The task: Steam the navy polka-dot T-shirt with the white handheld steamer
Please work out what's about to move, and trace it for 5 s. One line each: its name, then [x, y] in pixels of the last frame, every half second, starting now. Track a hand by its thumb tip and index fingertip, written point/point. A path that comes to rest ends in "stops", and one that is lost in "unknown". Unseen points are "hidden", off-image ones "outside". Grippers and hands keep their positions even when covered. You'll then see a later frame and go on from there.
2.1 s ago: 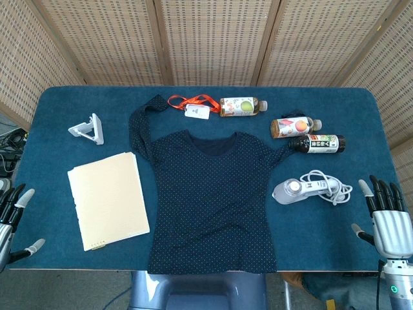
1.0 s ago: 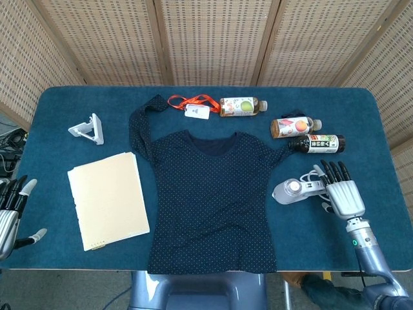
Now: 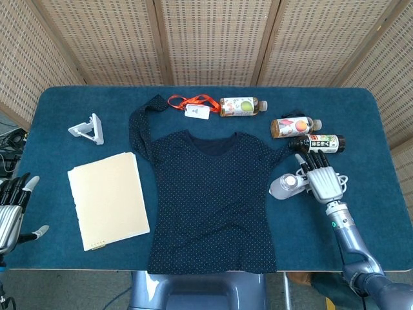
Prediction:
white handheld steamer: [305, 183] [304, 180] [301, 177] [301, 177] [298, 173] [294, 166] [236, 181] [216, 194] [222, 194] [249, 185] [264, 180]
left robot hand: [48, 227]/[39, 177] [49, 227]/[40, 177] [48, 227]/[38, 177] [48, 226]/[39, 177] [50, 227]/[41, 177] [52, 227]/[45, 178] [48, 223]/[39, 174] [48, 222]/[39, 172] [50, 222]/[41, 173] [52, 223]/[44, 175] [54, 224]/[48, 176]
right robot hand: [307, 189]/[296, 155] [306, 184]/[295, 153] [300, 178]/[289, 153] [298, 176]/[291, 157] [298, 173]/[291, 158] [299, 168]/[290, 151] [232, 178]/[225, 166] [208, 194]/[201, 182] [215, 194]/[208, 183] [243, 183]/[236, 172] [263, 179]/[256, 167]

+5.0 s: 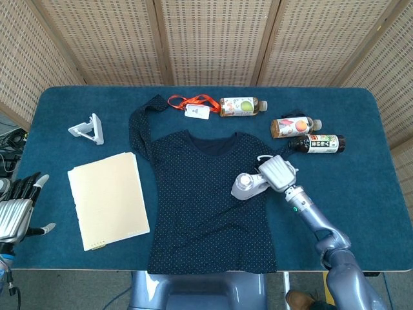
white handheld steamer: [264, 180] [245, 188] [233, 197] [257, 189] [281, 181] [271, 193] [256, 210] [266, 207] [281, 199] [274, 206] [254, 221]
right robot hand: [263, 179]/[256, 167] [239, 187]/[232, 177] [225, 196]/[217, 187] [251, 187]/[244, 176] [276, 179]/[269, 168] [264, 191]/[257, 181] [248, 208]/[241, 199] [259, 204]/[252, 194] [275, 196]/[268, 185] [266, 203]/[259, 194] [244, 219]/[236, 211]

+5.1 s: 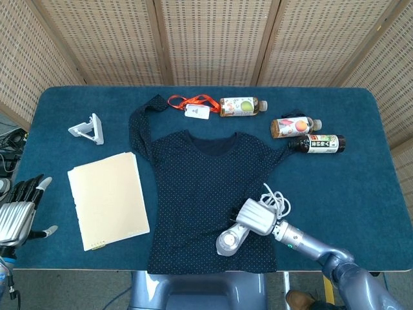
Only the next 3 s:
white handheld steamer: [250, 223] [277, 209] [298, 191] [319, 161] [325, 166] stops
right robot hand: [239, 222]/[232, 214] [269, 206]/[263, 196] [292, 188]/[285, 177] [318, 163]/[312, 147] [322, 166]/[318, 147] [327, 168]/[327, 141] [331, 177]/[328, 148]

